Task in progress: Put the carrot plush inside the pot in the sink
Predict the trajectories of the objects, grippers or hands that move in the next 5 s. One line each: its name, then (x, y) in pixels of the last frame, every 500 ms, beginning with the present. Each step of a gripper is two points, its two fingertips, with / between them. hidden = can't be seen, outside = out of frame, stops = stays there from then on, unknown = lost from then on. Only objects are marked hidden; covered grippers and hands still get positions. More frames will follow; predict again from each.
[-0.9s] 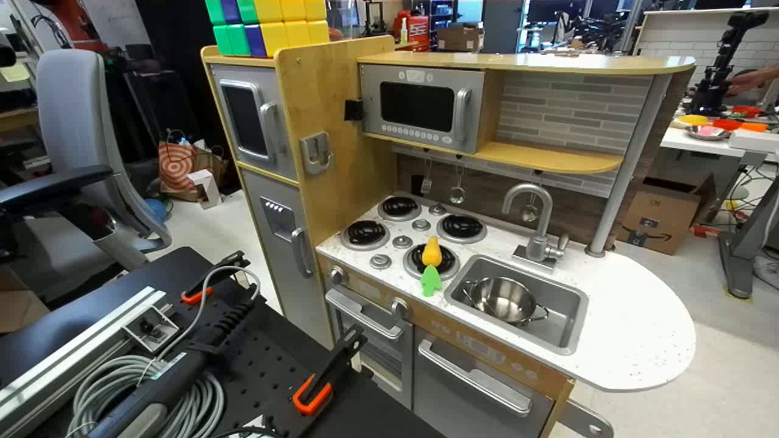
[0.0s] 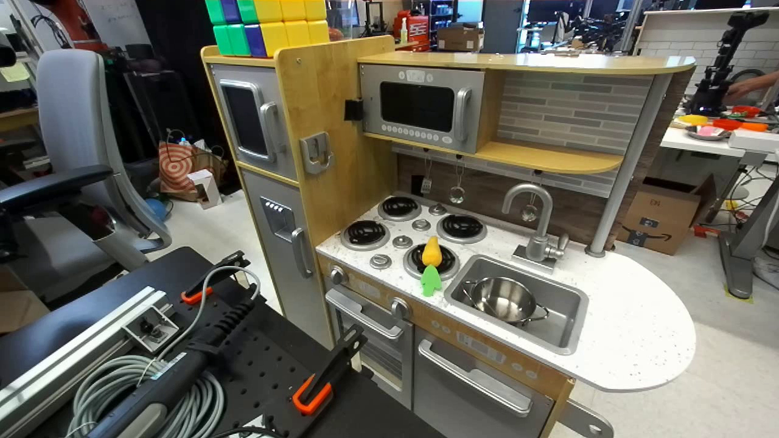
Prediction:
orange carrot plush with green leaves: (431, 265) (431, 265) (431, 265) (431, 265) (431, 265) (431, 265) (431, 265) (431, 265) (431, 265) (438, 267) (448, 269)
gripper: outside outside (416, 127)/(382, 126) (425, 166)/(397, 163) (434, 187)/(404, 182) (468, 232)/(425, 232) (473, 229)/(429, 232) (455, 236)/(416, 236) (449, 246)/(414, 246) (444, 252)/(419, 251) (434, 254)/(428, 253)

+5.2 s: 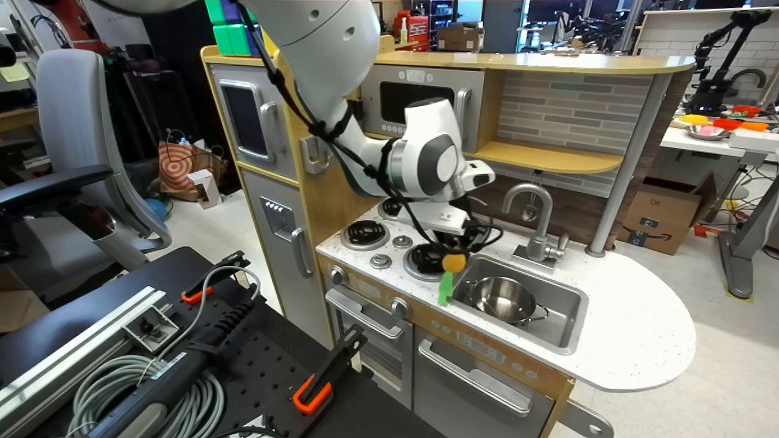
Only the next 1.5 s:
orange carrot plush with green leaves: (452, 270) (521, 288) (509, 286) (489, 277)
gripper: (466, 258)/(462, 257) (557, 283)/(552, 281) (526, 281)/(523, 279) (513, 276)/(506, 272)

